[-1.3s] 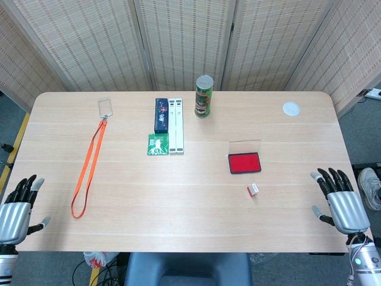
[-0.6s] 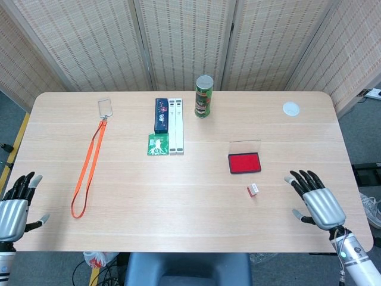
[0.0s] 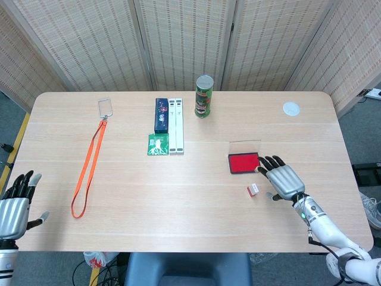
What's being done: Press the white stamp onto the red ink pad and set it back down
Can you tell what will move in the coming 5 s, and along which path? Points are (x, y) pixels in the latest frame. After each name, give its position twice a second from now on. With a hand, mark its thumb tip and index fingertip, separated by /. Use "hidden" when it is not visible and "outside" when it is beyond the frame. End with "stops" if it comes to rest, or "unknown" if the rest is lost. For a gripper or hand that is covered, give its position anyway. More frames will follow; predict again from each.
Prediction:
small white stamp with red base: (253, 190) (253, 190) (253, 190) (253, 190) (252, 188) (249, 187) (249, 176) (250, 167) (249, 162) stops
right robot hand: (267, 194)/(256, 169) (259, 195)/(247, 173) (258, 197)/(248, 178) (257, 196)/(248, 179) (255, 192)/(248, 179) (252, 191)/(246, 178) (252, 182)/(245, 167) (252, 173)/(247, 158) (250, 168)/(246, 154) stops

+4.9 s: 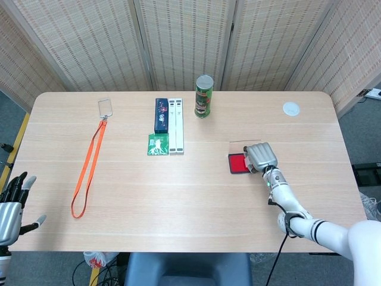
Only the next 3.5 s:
small white stamp with red base: (249, 162) (245, 169) (243, 178) (243, 185) stops
right robot hand: (249, 167)/(245, 154) (247, 174)/(241, 160) (246, 183)/(240, 169) (246, 190)/(239, 177) (248, 191)/(239, 175) (250, 194)/(234, 165) (263, 192)/(247, 157) (290, 202)/(281, 164)

